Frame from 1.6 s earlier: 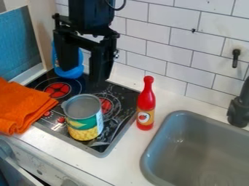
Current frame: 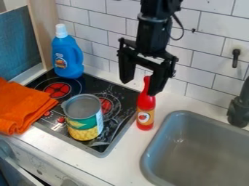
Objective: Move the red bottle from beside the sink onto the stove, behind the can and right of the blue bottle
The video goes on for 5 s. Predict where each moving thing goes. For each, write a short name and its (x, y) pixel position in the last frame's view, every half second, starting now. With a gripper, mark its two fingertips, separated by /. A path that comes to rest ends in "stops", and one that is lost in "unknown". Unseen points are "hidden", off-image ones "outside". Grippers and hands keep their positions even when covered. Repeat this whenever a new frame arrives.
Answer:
red ketchup bottle: (146, 107) (146, 107) (146, 107) (146, 107) (140, 85) (133, 58) (120, 43) (96, 49) (89, 54) (93, 63) (89, 67)
black robot gripper: (126, 82)/(152, 95) (127, 87)/(152, 99) (129, 86)/(154, 98) (137, 88)/(152, 94) (132, 68)/(144, 71) (124, 41)/(135, 43) (110, 28)/(121, 29) (88, 33)/(99, 35) (81, 38)/(91, 39) (84, 47)/(95, 48) (80, 51)/(90, 53)

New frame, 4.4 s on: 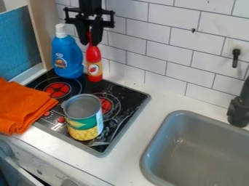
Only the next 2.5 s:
red ketchup bottle: (93, 60) (90, 69) (86, 66) stops
black robot gripper: (85, 45)/(95, 46) (82, 53)/(92, 54) (75, 49)/(89, 51) (68, 45)/(91, 48) (51, 38)/(78, 44) (37, 51)/(64, 62)

